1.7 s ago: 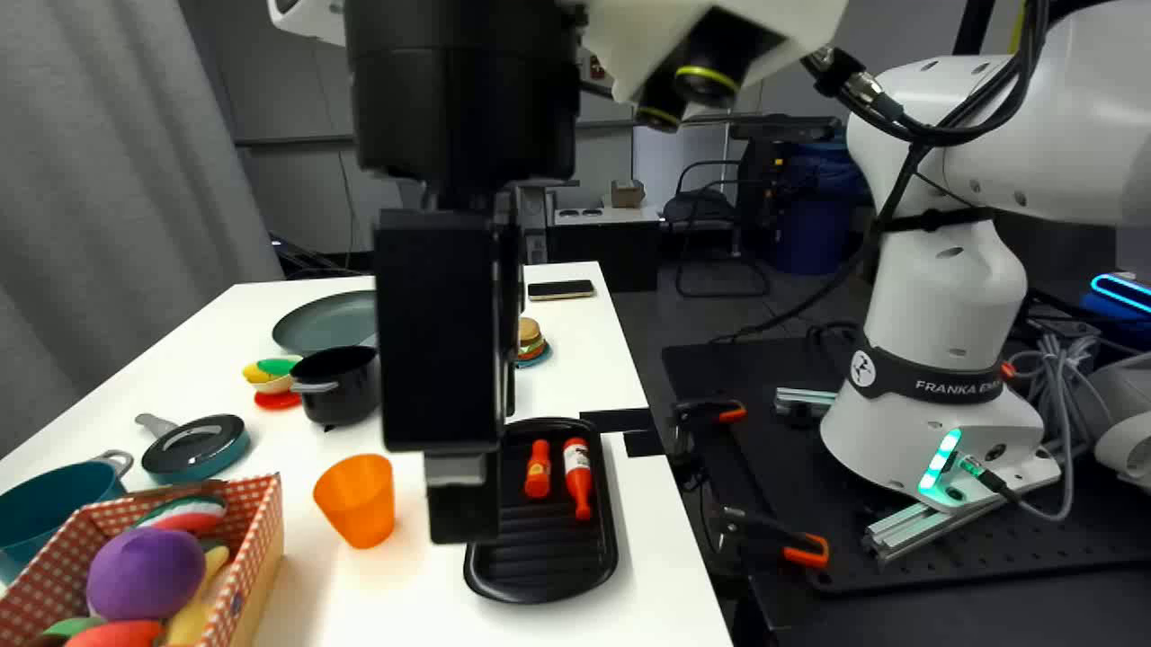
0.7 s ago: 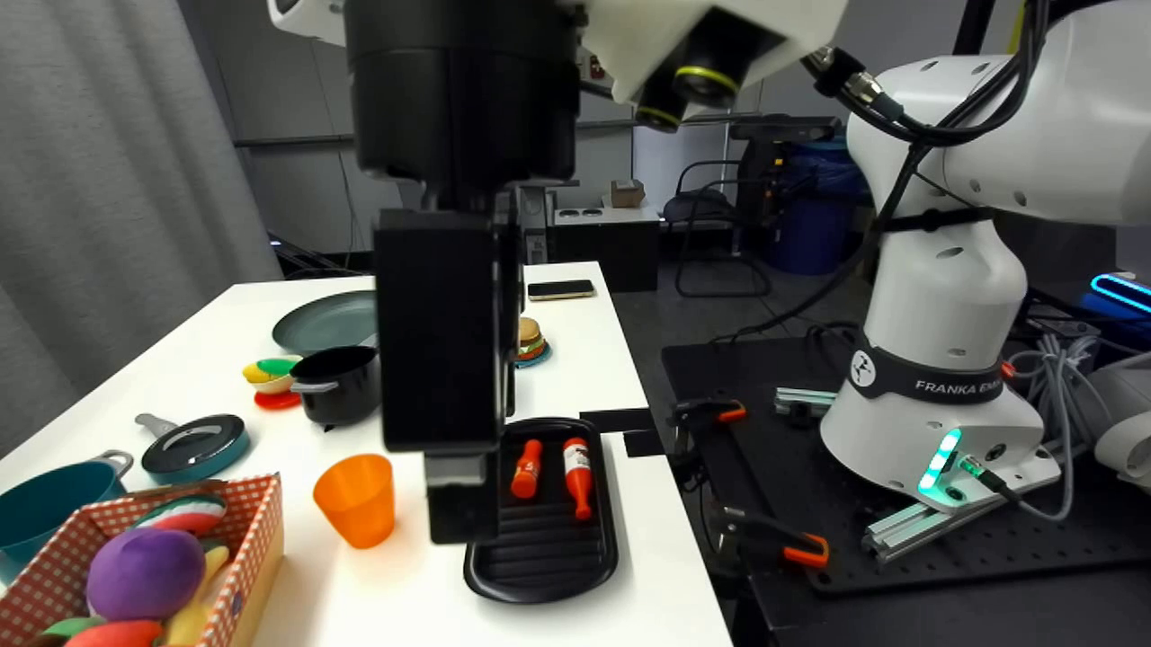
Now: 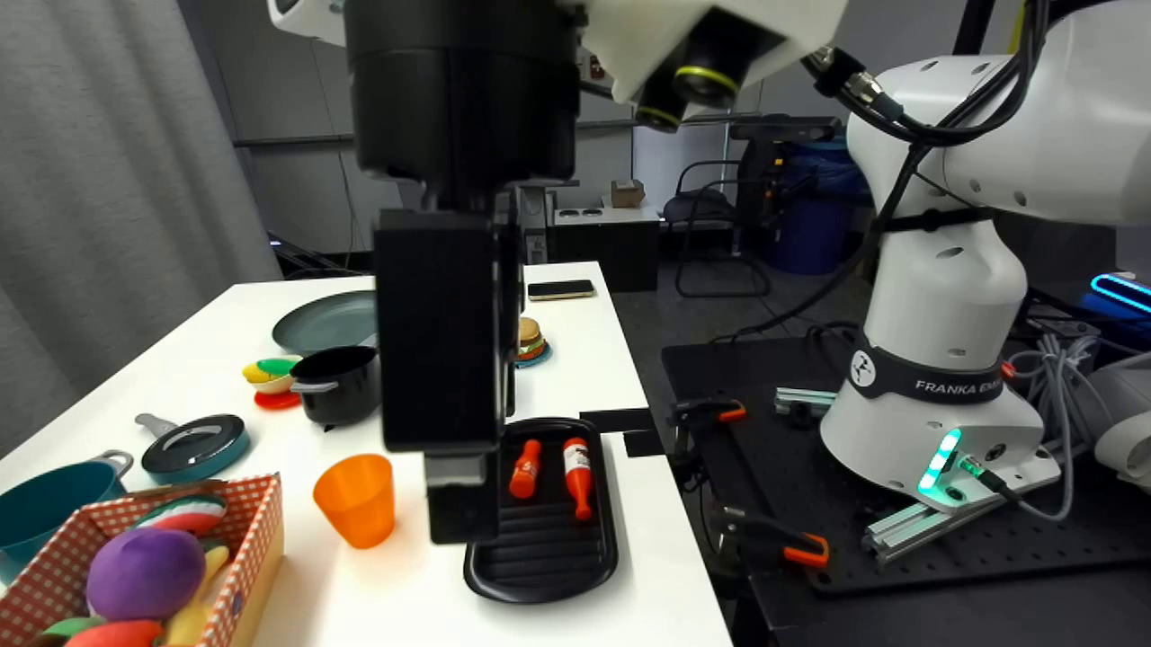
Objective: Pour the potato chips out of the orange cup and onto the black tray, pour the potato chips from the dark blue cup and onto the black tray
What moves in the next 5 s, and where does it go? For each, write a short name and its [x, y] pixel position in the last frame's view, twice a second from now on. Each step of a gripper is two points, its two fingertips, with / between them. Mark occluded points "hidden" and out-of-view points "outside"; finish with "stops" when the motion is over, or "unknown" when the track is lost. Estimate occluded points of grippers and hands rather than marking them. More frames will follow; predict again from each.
gripper: [490, 412]/[467, 523] [490, 412]/[467, 523] [488, 412]/[462, 516] [467, 378]/[438, 455] [438, 343]/[404, 404] [414, 331]/[378, 384] [397, 353]/[360, 407] [397, 360]/[359, 411] [400, 377]/[365, 430] [406, 400]/[376, 454] [391, 423]/[364, 481]

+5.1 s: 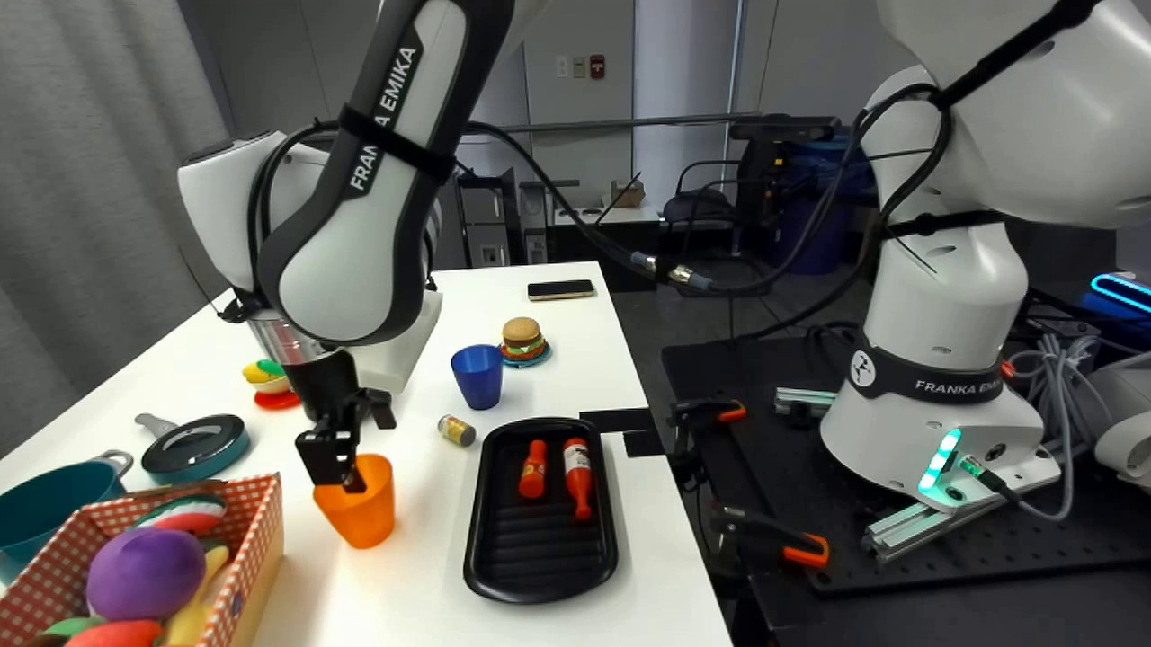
orange cup: [356, 500] [356, 500] [346, 502] [324, 493] [302, 453] [311, 408] [359, 366] [419, 350] [479, 333] [520, 302] [536, 276]
gripper: [386, 428]/[359, 487] [375, 459]/[353, 510] [361, 478]/[356, 492] [347, 474]/[345, 479] [319, 442]/[316, 447] [329, 379]/[326, 384] [383, 337]/[380, 342] [449, 327]/[447, 332] [496, 311]/[494, 316] [525, 276]/[524, 282] [537, 242]/[537, 248]

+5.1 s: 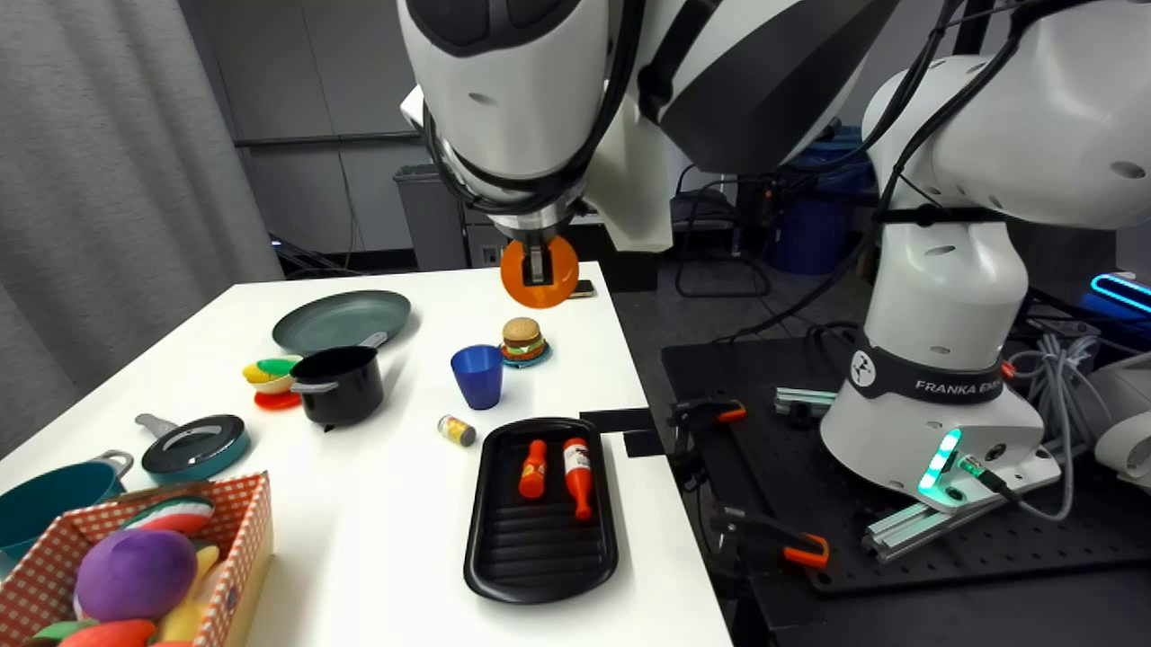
orange cup: [540, 270] hidden hidden hidden hidden hidden hidden hidden hidden hidden [413, 321]
gripper: [532, 239]/[533, 245] [484, 240]/[485, 247] [451, 213]/[453, 219] [431, 191]/[433, 198] [420, 169]/[423, 176] [447, 166]/[449, 172] [438, 155]/[441, 162] [438, 165]/[440, 172] [452, 194]/[454, 201] [440, 238]/[441, 245] [421, 283]/[421, 290]

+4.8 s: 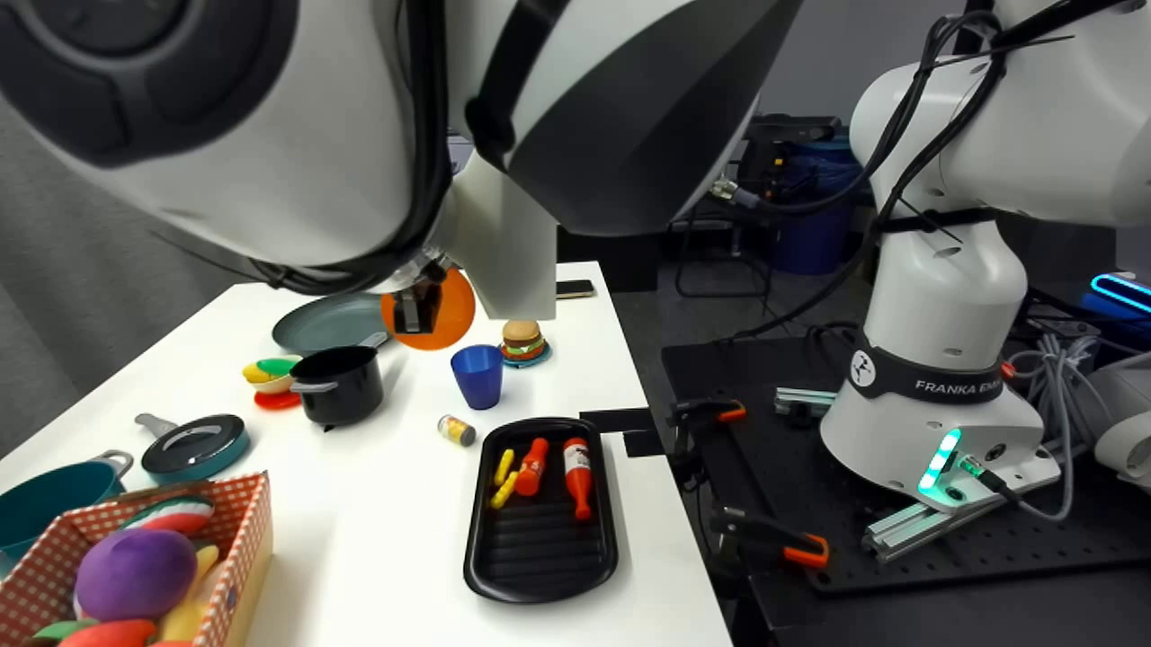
orange cup: [428, 304] [389, 346] [347, 390] [334, 417] [331, 439] [342, 447] [348, 457] [349, 471] [347, 480] [346, 486] [347, 490]
gripper: [430, 264]/[430, 271] [404, 314]/[402, 320] [371, 360]/[368, 367] [357, 396]/[354, 402] [360, 413]/[356, 419] [374, 427]/[371, 432] [379, 434]/[375, 438] [383, 450]/[378, 454] [381, 462]/[376, 466] [381, 464]/[376, 468] [396, 447]/[366, 469]

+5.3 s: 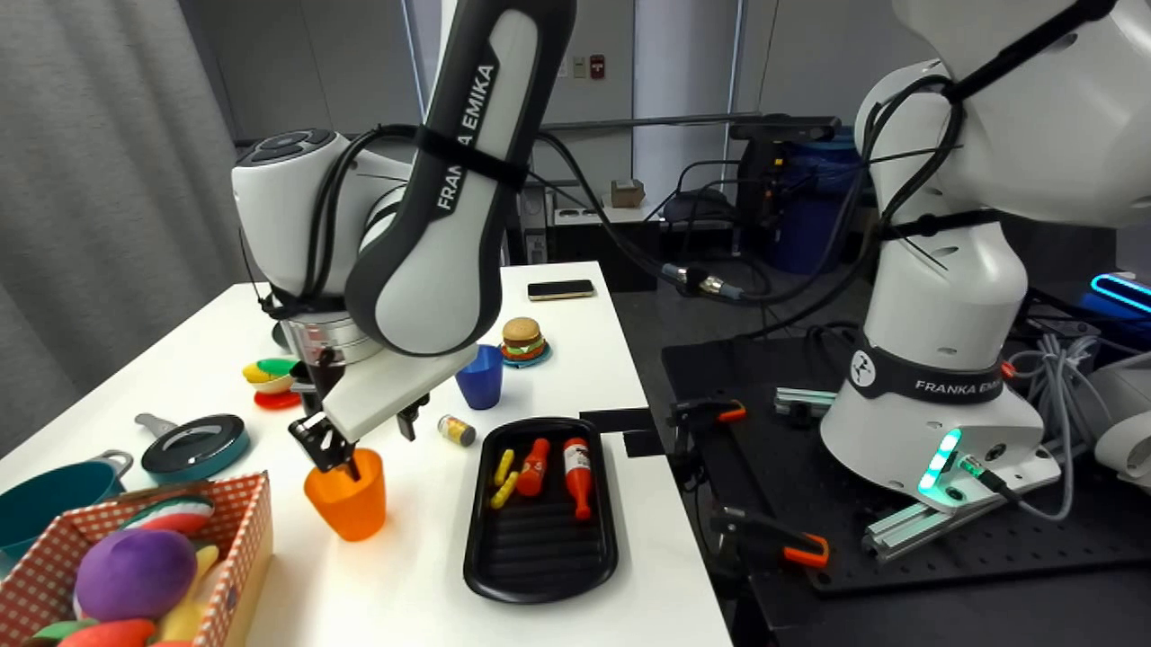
gripper: [405, 437]/[356, 473] [398, 422]/[334, 466] [376, 407]/[308, 449] [374, 364]/[303, 400] [378, 363]/[308, 400] [387, 363]/[314, 403] [410, 332]/[340, 359] [442, 319]/[374, 343] [463, 312]/[396, 328] [482, 313]/[419, 324] [480, 327]/[419, 340]

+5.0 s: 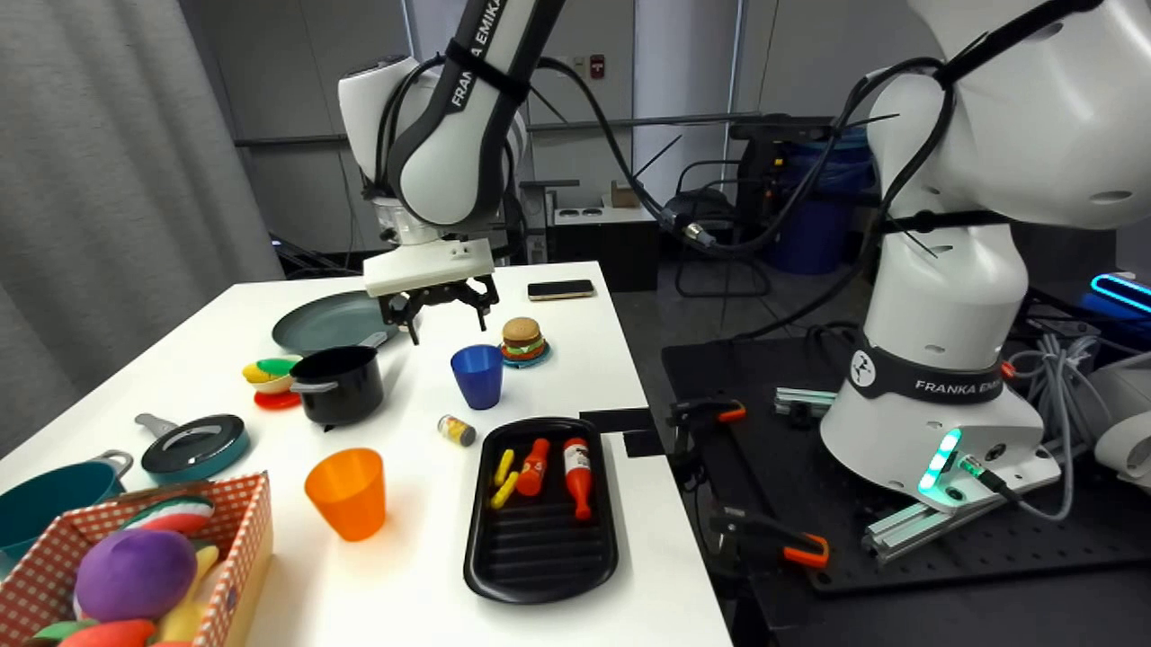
dark blue cup: [477, 376] [477, 376] [477, 376] [476, 375] [470, 373] [464, 368] [454, 357] [452, 356] [464, 358] [478, 363] hidden
gripper: [480, 327]/[419, 340] [471, 344]/[412, 358] [469, 352]/[414, 365] [469, 363]/[427, 373] [453, 370]/[444, 373] [445, 366]/[442, 367] [432, 357]/[429, 358] [426, 361]/[423, 363] [438, 362]/[435, 364] [456, 373]/[453, 375] [467, 351]/[464, 353]

